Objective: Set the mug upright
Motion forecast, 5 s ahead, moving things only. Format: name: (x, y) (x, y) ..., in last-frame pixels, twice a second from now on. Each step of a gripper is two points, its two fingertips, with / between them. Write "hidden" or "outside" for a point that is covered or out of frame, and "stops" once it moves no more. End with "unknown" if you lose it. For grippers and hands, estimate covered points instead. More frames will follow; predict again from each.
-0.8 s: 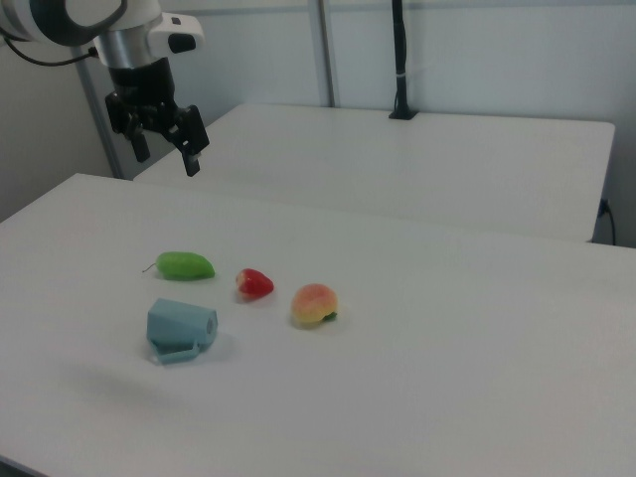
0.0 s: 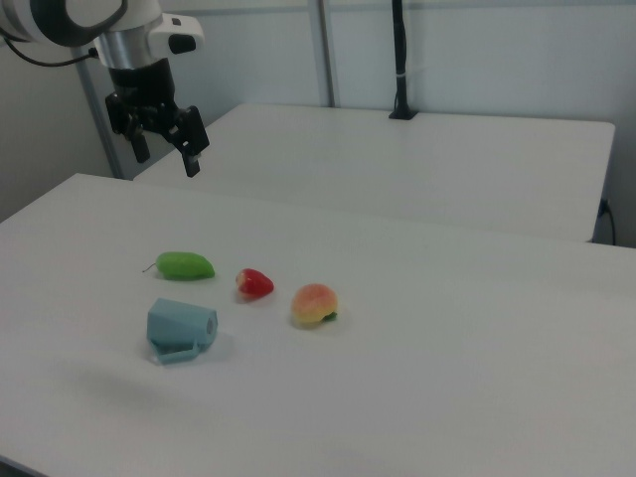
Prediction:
light blue mug: (181, 329) (181, 329) (181, 329) (181, 329) (181, 329) (181, 329) (181, 329) (180, 327) (178, 326) (177, 323) (180, 297)
gripper: (193, 173)/(148, 161) (191, 177)/(146, 165) (149, 174)/(102, 166) (115, 209)/(70, 206) (128, 255)/(95, 259) (157, 282)/(131, 297) (173, 296)/(150, 318) (190, 310)/(173, 330) (191, 314)/(186, 321) (193, 313)/(191, 314) (165, 279)/(163, 279)

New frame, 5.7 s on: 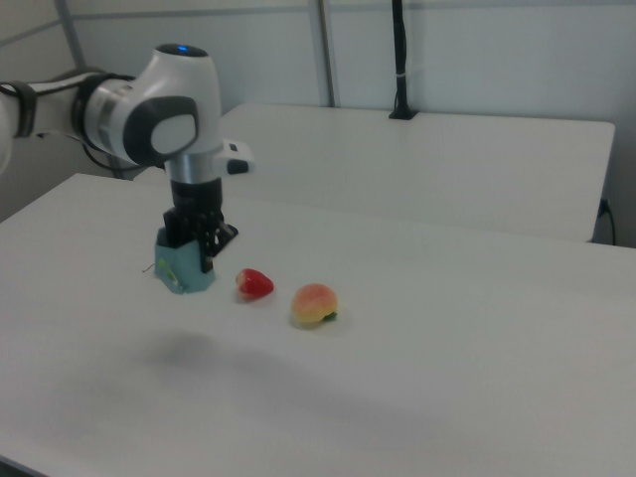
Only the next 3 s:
light blue mug: (184, 260) (200, 279) (217, 297) (233, 314) stops
gripper: (207, 270)/(204, 268) (244, 306)/(241, 305) (257, 325)/(253, 324) (269, 319)/(239, 311) (252, 243)/(207, 232) (173, 195)/(135, 176) (157, 180)/(116, 162)

